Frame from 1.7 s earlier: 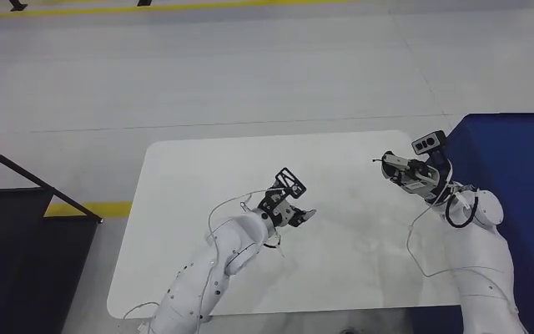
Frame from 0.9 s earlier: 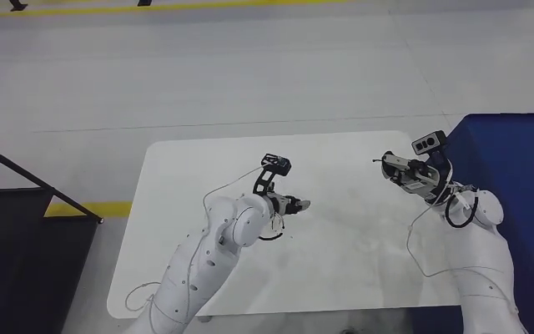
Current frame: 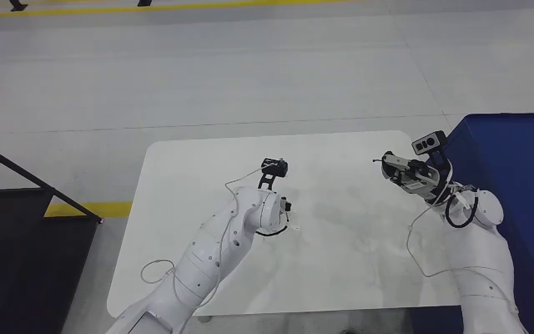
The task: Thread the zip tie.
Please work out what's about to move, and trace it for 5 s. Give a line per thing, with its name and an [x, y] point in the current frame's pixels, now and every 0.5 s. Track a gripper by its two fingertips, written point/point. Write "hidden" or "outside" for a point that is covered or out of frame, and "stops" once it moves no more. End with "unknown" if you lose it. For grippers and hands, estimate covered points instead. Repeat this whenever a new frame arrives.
black zip tie: [393, 164] [393, 164] [393, 164] [393, 164] [393, 164] [393, 164] [393, 164] [392, 167] [391, 171] [389, 175] [380, 182]
robot's left gripper: [275, 200]/[287, 203] [275, 203]/[285, 205] [274, 203]/[281, 205] [276, 201]/[281, 202] [272, 203]/[277, 204] [274, 204]/[275, 204] [278, 203]/[279, 203] [291, 185]/[292, 185] [312, 168]/[312, 168] [309, 156]/[309, 156] [308, 159]/[308, 159]
robot's right gripper: [382, 157]/[382, 157] [382, 157]/[382, 157] [382, 157]/[382, 157] [382, 157]/[382, 157] [382, 157]/[382, 157] [382, 157]/[382, 157] [382, 157]/[382, 157] [382, 157]/[382, 157] [376, 169]/[375, 170] stops

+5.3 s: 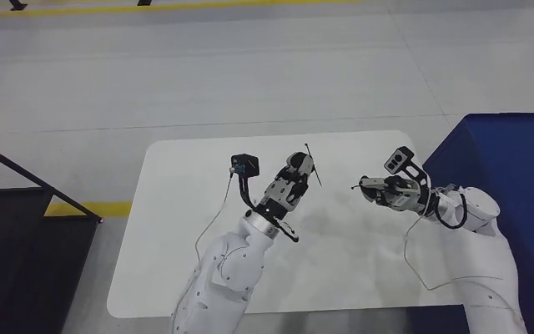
black zip tie: [314, 164] [326, 169] [323, 169] [319, 168] [315, 167] [306, 174] [319, 182] [320, 185] stops
black zip tie: [372, 188] [353, 200] [347, 198] [343, 198] [343, 201] [350, 206] stops
robot's left gripper: [312, 155]/[312, 155] [324, 159]/[324, 159] [323, 160]/[323, 160] [316, 158]/[317, 158] [303, 152]/[303, 152] [302, 165]/[302, 166] [315, 172]/[315, 173] [317, 176]/[317, 177] stops
robot's right gripper: [359, 183]/[359, 183] [339, 196]/[338, 197] [327, 195]/[327, 196] [328, 192]/[328, 192] [324, 197]/[324, 197] [332, 203]/[332, 203] stops

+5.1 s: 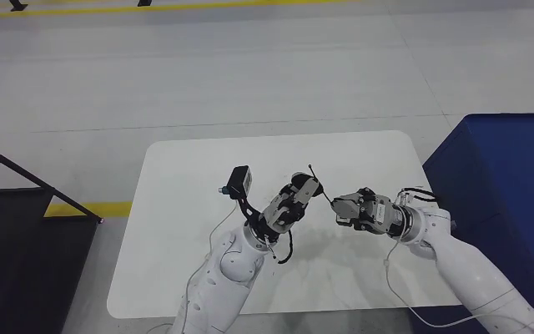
black zip tie: [321, 187] [325, 191] [339, 169] [354, 143] [354, 143] [350, 145] [346, 147] [343, 149] [343, 149] stops
black zip tie: [352, 203] [354, 202] [363, 187] [373, 170] [373, 167] [369, 168] [366, 170] [364, 171] [364, 171] [364, 171] [367, 168]
robot's left gripper: [317, 178]/[317, 179] [321, 182]/[321, 182] [314, 168]/[316, 193] [300, 161]/[301, 196] [326, 203]/[316, 173] [339, 190]/[313, 163] [343, 175]/[327, 161] [340, 169]/[325, 158] [345, 168]/[333, 160] [345, 166]/[340, 162] [345, 167]/[344, 166]
robot's right gripper: [334, 198]/[334, 198] [336, 197]/[336, 198] [342, 187]/[342, 187] [358, 162]/[357, 163] [362, 158]/[361, 158] [356, 160]/[356, 160] [353, 161]/[352, 162] stops

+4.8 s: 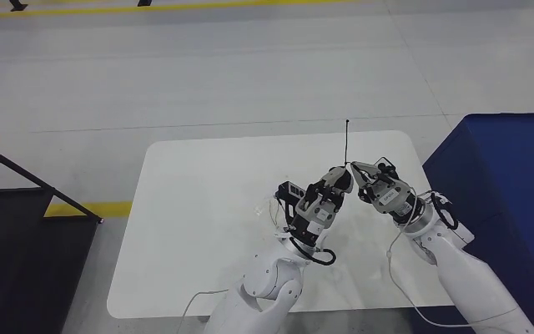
black zip tie: [346, 145] [349, 158] [361, 168] [360, 166] [351, 174] [335, 194] [294, 254] [320, 313] [334, 316] [314, 310] [316, 266]
black zip tie: [365, 171] [370, 163] [381, 153] [379, 151] [370, 158] [351, 175] [304, 226] [323, 273] [336, 273] [321, 276] [328, 238]
robot's left gripper: [344, 165]/[344, 165] [349, 172]/[349, 172] [355, 183]/[355, 183] [350, 182]/[348, 178] [298, 176]/[272, 150] [271, 168]/[251, 145] stops
robot's right gripper: [352, 162]/[351, 162] [358, 153]/[358, 153] [371, 140]/[370, 141] [368, 141]/[367, 141] [363, 145]/[362, 146] [332, 169]/[332, 169] [278, 226]/[277, 227] [314, 268]/[314, 270] [302, 248]/[302, 250] [307, 270]/[306, 272] [299, 260]/[299, 261]

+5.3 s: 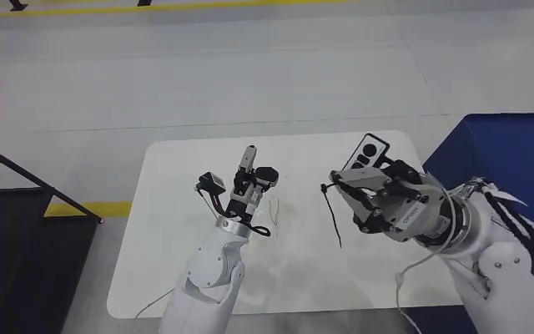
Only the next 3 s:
black zip tie: [333, 215] [340, 180] [315, 190] [290, 201] [275, 207] stops
black zip tie: [349, 191] [345, 163] [315, 176] [285, 190] [267, 198] stops
robot's left gripper: [271, 168]/[251, 145] [257, 157]/[238, 139] [233, 140]/[224, 141] stops
robot's right gripper: [335, 178]/[334, 179] [337, 158]/[337, 158] [291, 181]/[291, 182] [274, 183]/[276, 194] [276, 155]/[276, 155] [358, 130]/[357, 132] [387, 103]/[347, 161]

